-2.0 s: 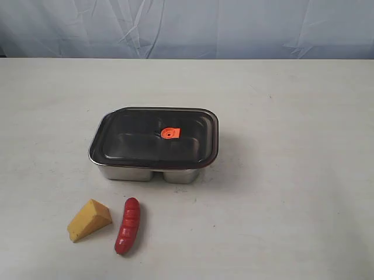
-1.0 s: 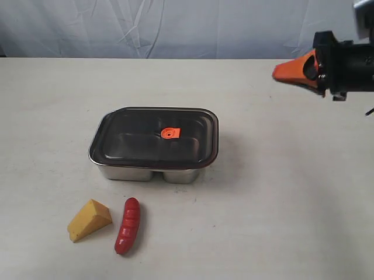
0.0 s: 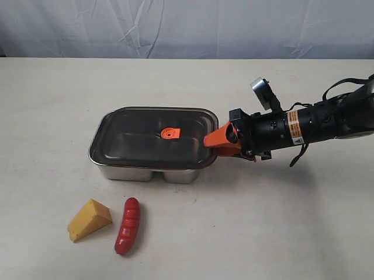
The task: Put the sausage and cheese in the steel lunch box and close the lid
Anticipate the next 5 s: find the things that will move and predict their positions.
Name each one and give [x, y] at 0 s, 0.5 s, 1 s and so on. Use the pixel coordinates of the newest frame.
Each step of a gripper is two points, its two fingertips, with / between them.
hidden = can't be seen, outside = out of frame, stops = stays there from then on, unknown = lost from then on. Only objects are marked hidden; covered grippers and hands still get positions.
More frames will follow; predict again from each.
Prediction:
smoky transparent lid with orange seal: [155, 138] [154, 134] [153, 116] [153, 76] hidden [292, 49] [274, 129] [248, 171] [249, 178] [249, 181] [249, 181]
robot's right gripper: [205, 141]/[215, 149] [205, 138]/[209, 143] [203, 119]/[207, 123] [208, 63]/[212, 66] outside [321, 36]/[331, 28] [293, 151]/[299, 142] [239, 223]/[253, 199] [163, 203]/[191, 189] [119, 220]/[146, 212] [114, 226]/[140, 218]

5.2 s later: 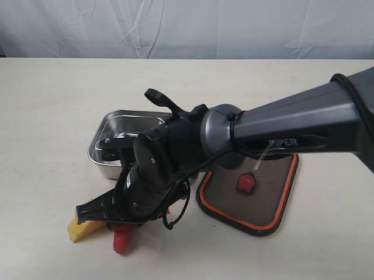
red sausage: [127, 226] [136, 216] [132, 144] [143, 121] [146, 139] [140, 152] [135, 155] stops
yellow cheese wedge: [89, 220] [89, 220] [89, 220] [89, 220] [89, 220] [89, 220] [89, 220] [90, 220] [98, 201] [143, 123] [181, 132]
robot's right gripper: [114, 228]/[138, 221] [124, 231]/[145, 224] [123, 141]/[144, 134] [131, 126]/[147, 116] [132, 133]/[151, 121] [113, 197]/[111, 172] [89, 224]/[73, 186] [96, 231]/[80, 196] [93, 219]/[87, 195] [149, 127]/[157, 108] [176, 135]/[187, 120]

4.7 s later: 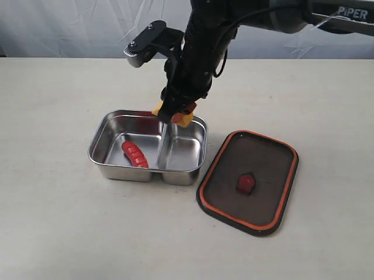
smoky transparent lid with orange seal: [249, 181] [249, 181] [249, 181] [249, 181] [249, 181] [249, 181] [249, 181] [262, 197] [283, 188] [275, 167] [251, 154]
yellow cheese wedge: [175, 114] [185, 145] [184, 152] stops
robot's left gripper: outside outside outside outside outside outside outside outside outside outside [19, 119]/[19, 119]
robot's right gripper: [169, 120]/[180, 104] [179, 149]/[190, 135] [175, 149]/[189, 133] [197, 119]/[217, 100] [247, 115]/[275, 107] [271, 164]/[300, 163] [274, 178]/[303, 179] [293, 192]/[300, 191] [313, 172]/[321, 171] [329, 136]/[337, 135] [289, 128]/[296, 126]

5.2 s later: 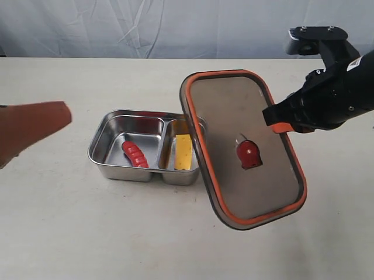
smoky transparent lid with orange seal: [242, 149] [223, 151] [204, 154] [185, 157] [180, 149] [176, 122] [126, 93] [130, 77] [133, 111] [132, 118] [138, 126]
robot's left gripper: [83, 118]/[83, 118] [132, 128]/[141, 123] [132, 121]/[143, 116] [141, 128]/[154, 125] [145, 130]/[150, 130] [143, 101]/[149, 101] [90, 74]/[99, 79] [123, 67]/[129, 78] [137, 113]/[140, 123] [139, 124]/[140, 134] [153, 144]/[152, 153]
robot's right gripper: [274, 126]/[280, 125] [262, 123]/[268, 121] [237, 126]/[243, 123] [221, 127]/[227, 125] [220, 125]/[226, 123] [215, 116]/[236, 106] [260, 69]/[287, 57] [262, 69]/[289, 57] [265, 78]/[292, 64] [266, 78]/[293, 64] [267, 81]/[294, 67]

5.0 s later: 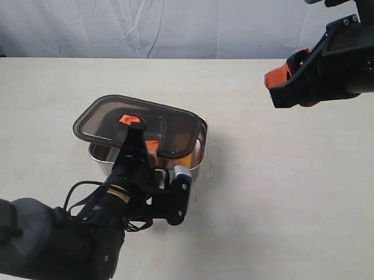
smoky transparent lid with orange seal: [138, 126] [142, 129] [146, 133] [149, 136] [149, 140] [150, 145] [151, 148] stops
robot's left gripper: [153, 144]/[152, 153] [160, 148]/[159, 157] [160, 130]/[160, 156] [157, 134]/[158, 161] [162, 153]/[164, 181] [138, 127]/[152, 156] [90, 80]/[93, 83] [62, 99]/[62, 99] [51, 99]/[51, 99] stops
robot's right gripper: [267, 81]/[294, 67] [268, 83]/[295, 69] [268, 84]/[295, 70] [268, 84]/[295, 70] [268, 84]/[295, 70] [269, 86]/[295, 72] [268, 96]/[271, 95] [220, 175]/[220, 175] [188, 216]/[188, 216] [188, 215]/[188, 215] [190, 204]/[190, 204]

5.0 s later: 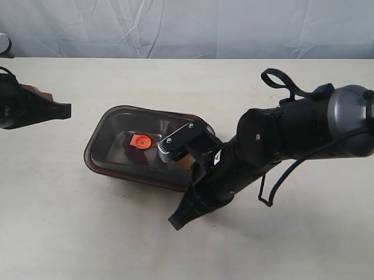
smoky transparent lid with orange seal: [151, 148] [152, 143] [153, 142] [152, 140] [150, 139] stops
robot's left gripper: [52, 99]/[52, 99] [52, 99]/[52, 99] [52, 99]/[52, 99] [52, 99]/[52, 99] [54, 99]/[54, 100] [55, 100]/[56, 100] [56, 100]/[57, 100] [69, 104]/[69, 104] [109, 96]/[109, 96] [115, 112]/[116, 112] [116, 123]/[116, 123]
robot's right gripper: [190, 204]/[190, 204] [189, 198]/[189, 198] [189, 196]/[189, 196] [188, 187]/[188, 187] [186, 181]/[186, 181] [186, 177]/[186, 177] [187, 177]/[187, 177] [195, 158]/[195, 158] [189, 134]/[189, 134] [200, 130]/[200, 130] [201, 140]/[201, 140]

